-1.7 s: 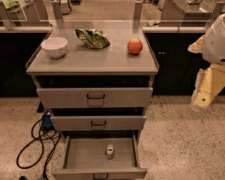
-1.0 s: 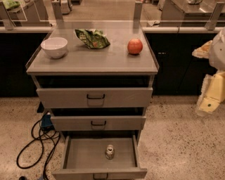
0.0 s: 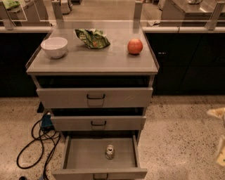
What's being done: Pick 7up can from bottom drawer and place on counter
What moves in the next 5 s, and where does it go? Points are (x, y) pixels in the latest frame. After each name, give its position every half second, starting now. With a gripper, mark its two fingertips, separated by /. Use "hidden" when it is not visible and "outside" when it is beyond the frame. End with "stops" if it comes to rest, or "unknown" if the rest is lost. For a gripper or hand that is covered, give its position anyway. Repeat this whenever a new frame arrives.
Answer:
robot gripper with yellow fingers: (207, 112)/(219, 165) (207, 125)/(217, 175) (195, 132)/(207, 177) (174, 134)/(188, 172) (147, 130)/(159, 161) (146, 135)/(159, 164) (137, 139)/(147, 167) (124, 142)/(130, 169) (121, 142)/(124, 169) (120, 143)/(122, 170) (117, 146)/(118, 176)

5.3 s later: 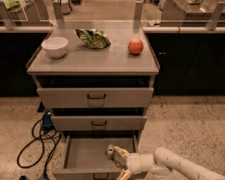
robot gripper with yellow fingers: (114, 147)/(115, 179) (114, 143)/(112, 177) (114, 139)/(109, 174) (114, 136)/(106, 171) (115, 134)/(103, 168) (119, 128)/(107, 159) (125, 125)/(112, 154) (125, 126)/(112, 154) (124, 128)/(111, 155) (125, 134)/(112, 161) (125, 139)/(112, 166)

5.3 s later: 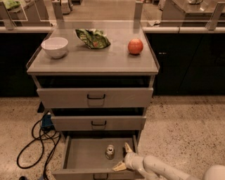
silver and green 7up can: (110, 152) (110, 152) (110, 152) (110, 152) (110, 152) (110, 152) (110, 152) (110, 151) (111, 149) (112, 149) (114, 145)
robot gripper with yellow fingers: (126, 143)/(113, 169) (123, 141)/(110, 167) (120, 140)/(107, 166) (119, 139)/(107, 164) (118, 136)/(107, 160) (118, 137)/(107, 161) (117, 139)/(107, 160) (116, 140)/(107, 157) (114, 143)/(107, 153) (114, 142)/(108, 153) (117, 139)/(111, 148)

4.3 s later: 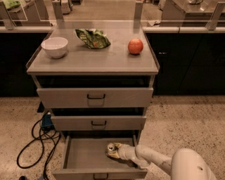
silver and green 7up can: (111, 150) (113, 146) (115, 142) (117, 137) (119, 132) (119, 138) (118, 144) (118, 148) (122, 146) hidden hidden
robot gripper with yellow fingers: (114, 143)/(107, 154) (116, 140)/(110, 150) (118, 136)/(112, 145) (120, 131)/(114, 141) (122, 126)/(116, 136) (121, 132)/(115, 142) (120, 138)/(114, 147) (118, 142)/(113, 150) (121, 139)/(116, 146) (124, 131)/(119, 138) (123, 123)/(117, 130)

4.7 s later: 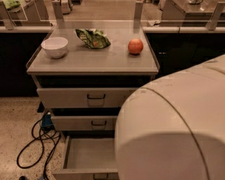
silver and green 7up can: hidden hidden hidden (113, 107) (115, 97) (120, 91) (122, 89) (136, 83) (141, 81) (143, 81) (149, 82)
robot gripper with yellow fingers: (126, 129)/(120, 136) (122, 120)/(116, 127) (118, 111)/(112, 118) (113, 101)/(106, 108) (114, 91)/(108, 97) (119, 84)/(113, 89) (120, 81)/(113, 85) (133, 75)/(126, 79) (138, 73)/(130, 77) (140, 73)/(132, 78) (146, 75)/(139, 79)

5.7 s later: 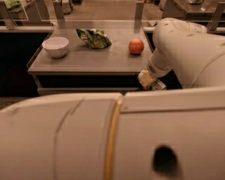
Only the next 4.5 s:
silver and green 7up can: (153, 82) (153, 82) (153, 82) (153, 81) (154, 78) (144, 62) (151, 50) (150, 52) (147, 59) (147, 59)
robot gripper with yellow fingers: (150, 77)/(142, 83) (150, 77)/(142, 83) (150, 77)/(142, 83) (150, 75)/(143, 82) (152, 71)/(145, 77) (144, 55)/(136, 60) (152, 42)/(143, 45) (151, 45)/(141, 49) (151, 53)/(138, 57) (151, 54)/(138, 57)

